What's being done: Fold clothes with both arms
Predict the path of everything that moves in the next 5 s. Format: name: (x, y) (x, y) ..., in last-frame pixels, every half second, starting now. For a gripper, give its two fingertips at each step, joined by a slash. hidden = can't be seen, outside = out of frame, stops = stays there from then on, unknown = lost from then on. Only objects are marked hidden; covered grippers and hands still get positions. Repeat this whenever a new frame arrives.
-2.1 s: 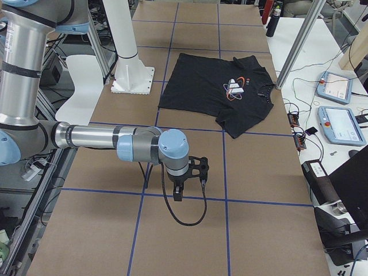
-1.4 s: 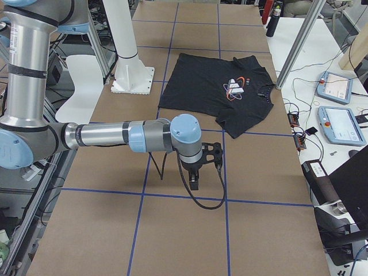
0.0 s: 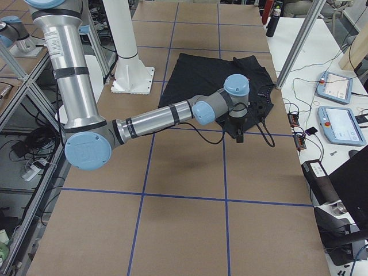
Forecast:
robot's left gripper: outside outside/(234, 3) outside/(233, 3) outside/(233, 4) outside/(233, 4) outside/(233, 5) outside/(233, 5) outside/(233, 5) outside/(233, 5) (240, 5)/(234, 11) (246, 21)/(244, 26)
robot's right gripper: (236, 125)/(239, 142) (241, 119)/(242, 133) (240, 124)/(240, 136) (238, 129)/(238, 138) (237, 131)/(237, 138) (238, 130)/(238, 130) (243, 113)/(243, 113) (248, 94)/(248, 94) (245, 91)/(245, 92) (250, 83)/(248, 92) (246, 86)/(246, 97)

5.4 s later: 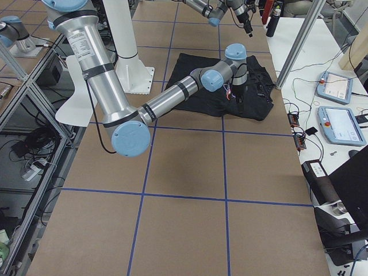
robot's left gripper: (251, 33)/(251, 38) (252, 45)/(253, 51) (252, 50)/(253, 55) (252, 52)/(253, 57) (251, 55)/(252, 59) (251, 57)/(251, 59) (253, 57)/(253, 58) (252, 56)/(252, 57) (245, 68)/(245, 68) (244, 69)/(245, 71) (240, 55)/(239, 61)
robot's right gripper: (239, 102)/(241, 115) (232, 121)/(235, 135) (231, 122)/(235, 137) (232, 122)/(236, 137) (232, 122)/(236, 137) (232, 122)/(236, 136) (232, 121)/(236, 136) (232, 121)/(236, 135) (232, 120)/(236, 135) (232, 120)/(236, 135) (231, 108)/(231, 123)

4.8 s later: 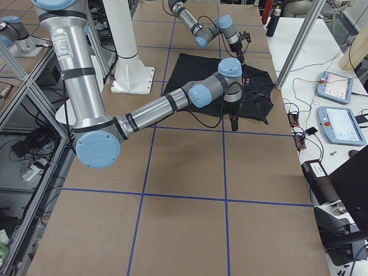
robot's left gripper: (243, 61)/(244, 67) (229, 42)/(226, 46) (212, 36)/(208, 40) (198, 42)/(194, 45) (188, 48)/(184, 52) (186, 51)/(183, 55) (185, 53)/(182, 56) (182, 55)/(180, 57) (180, 56)/(180, 57) stops
robot's right gripper: (233, 114)/(234, 129) (218, 95)/(216, 109) (188, 87)/(184, 100) (171, 86)/(166, 98) (168, 86)/(164, 97) (169, 86)/(164, 97) (169, 85)/(164, 97) (169, 86)/(164, 97) (168, 87)/(164, 98) (166, 93)/(162, 103) (165, 97)/(162, 104)

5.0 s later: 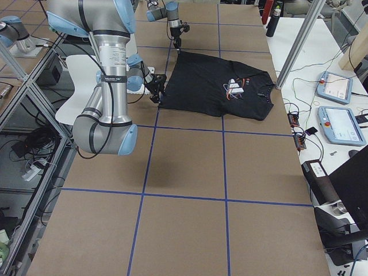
black T-shirt: (217, 88) (217, 88) (217, 88) (217, 88) (217, 88) (217, 88) (215, 85) (212, 82) (194, 78) (200, 80) (206, 82)
robot's left gripper: (179, 54)/(179, 54) (179, 54)/(179, 54) (179, 54)/(179, 54) (179, 54)/(179, 54) (179, 54)/(179, 54) (179, 54)/(179, 54) (178, 53)/(178, 53) (172, 45)/(172, 45) (162, 33)/(162, 33) (167, 31)/(167, 31) (199, 37)/(199, 37)
robot's right gripper: (165, 97)/(162, 104) (165, 100)/(162, 107) (164, 102)/(162, 108) (163, 104)/(162, 107) (162, 104)/(161, 108) (162, 105)/(162, 106) (162, 102)/(162, 102) (160, 88)/(160, 88) (144, 76)/(144, 76) (154, 71)/(154, 71) (180, 72)/(180, 72)

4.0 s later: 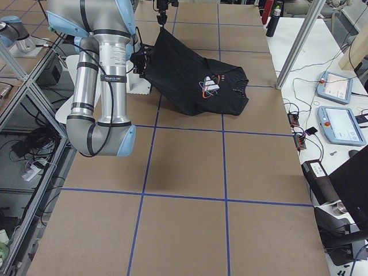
black T-shirt: (194, 78) (200, 80) (206, 82) (211, 84) (212, 85) (212, 86) (213, 87) stops
robot's left gripper: (162, 32)/(162, 32) (167, 31)/(167, 31) (200, 37)/(200, 37) (217, 32)/(217, 32) (227, 41)/(227, 42) (235, 51)/(235, 51) (236, 54)/(236, 54) (237, 52)/(237, 55) (225, 41)/(221, 46) (205, 50)/(201, 54) (199, 55)/(196, 58)
robot's right gripper: (144, 76)/(144, 76) (155, 70)/(155, 70) (181, 72)/(181, 72) (202, 77)/(202, 77) (216, 84)/(216, 84) (225, 98)/(225, 98) (227, 107)/(227, 107) (230, 103)/(230, 105) (230, 92)/(227, 102) (224, 87)/(222, 99) (222, 86)/(220, 98)

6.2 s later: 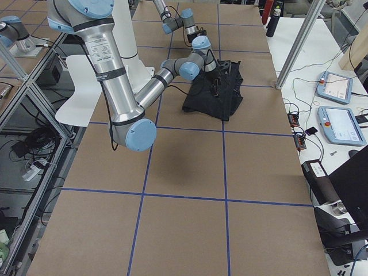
black T-shirt: (213, 89) (220, 83) (226, 77) (230, 74) (231, 73) (232, 72) (232, 72) (232, 72) (229, 74) (224, 76) (221, 77)
robot's left gripper: (198, 60)/(198, 60) (208, 53)/(208, 54) (232, 51)/(232, 51) (246, 46)/(246, 46) (242, 40)/(239, 44) (238, 37)/(234, 42) stops
robot's right gripper: (220, 86)/(218, 97) (217, 85)/(215, 96) (215, 84)/(213, 96) (214, 83)/(212, 94) (219, 76)/(216, 87) (218, 80)/(216, 89) (216, 86)/(214, 95) (216, 89)/(215, 95) (216, 91)/(216, 91) (207, 87)/(207, 87) (186, 85)/(186, 85)

